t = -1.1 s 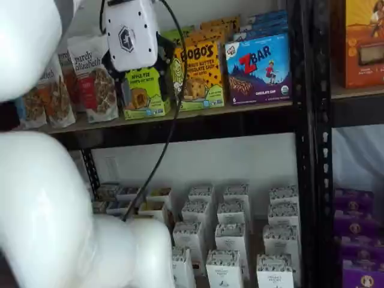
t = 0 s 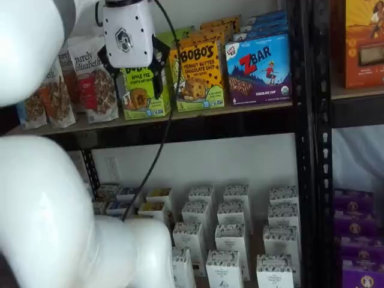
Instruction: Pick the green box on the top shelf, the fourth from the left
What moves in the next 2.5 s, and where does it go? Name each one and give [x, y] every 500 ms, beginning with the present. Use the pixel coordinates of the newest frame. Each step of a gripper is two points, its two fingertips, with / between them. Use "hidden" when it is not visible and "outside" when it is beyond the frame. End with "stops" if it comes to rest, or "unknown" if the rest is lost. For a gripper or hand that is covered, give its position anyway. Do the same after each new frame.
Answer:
white gripper with black fingers: [119, 104]/[158, 98] [118, 97]/[156, 92] [116, 91]/[153, 86] [115, 85]/[151, 80] [114, 79]/[149, 75] [113, 74]/[148, 69]

